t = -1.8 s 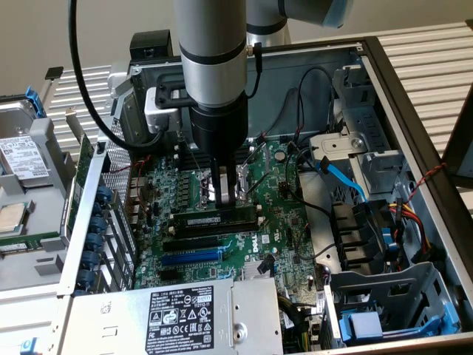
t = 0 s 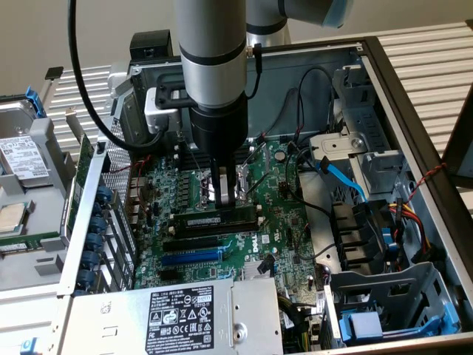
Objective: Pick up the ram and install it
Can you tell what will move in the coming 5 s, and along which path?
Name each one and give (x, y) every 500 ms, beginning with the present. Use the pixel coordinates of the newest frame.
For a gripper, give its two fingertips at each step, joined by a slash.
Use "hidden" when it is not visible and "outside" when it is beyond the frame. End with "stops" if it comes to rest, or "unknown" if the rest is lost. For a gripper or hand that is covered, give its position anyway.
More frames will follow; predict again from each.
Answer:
black robot gripper: (228, 217)/(227, 214) (228, 217)/(227, 214) (227, 218)/(226, 212) (227, 218)/(226, 208) (227, 216)/(225, 204) (227, 215)/(225, 202) (227, 214)/(225, 201) (227, 214)/(225, 200) (226, 213)/(225, 200) (225, 211)/(224, 200) (222, 206)/(221, 201)

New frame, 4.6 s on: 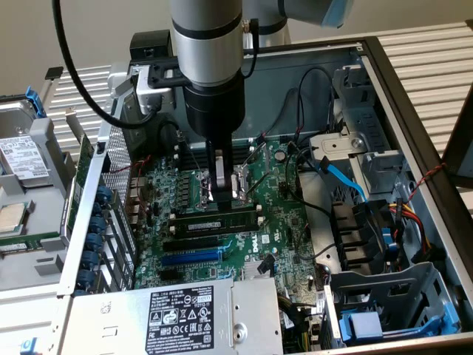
black robot gripper: (225, 210)/(224, 200) (222, 206)/(221, 201) (220, 204)/(220, 201) (220, 204)/(220, 201) (220, 205)/(219, 202) (219, 207)/(218, 204) (218, 209)/(217, 206) (217, 209)/(216, 206) stops

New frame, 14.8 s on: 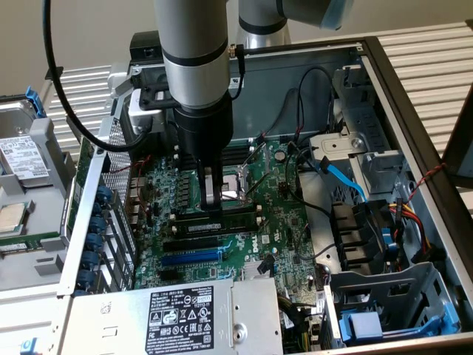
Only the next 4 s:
black robot gripper: (214, 218)/(214, 215) (214, 218)/(214, 215) (214, 213)/(213, 210) (214, 206)/(213, 203) stops

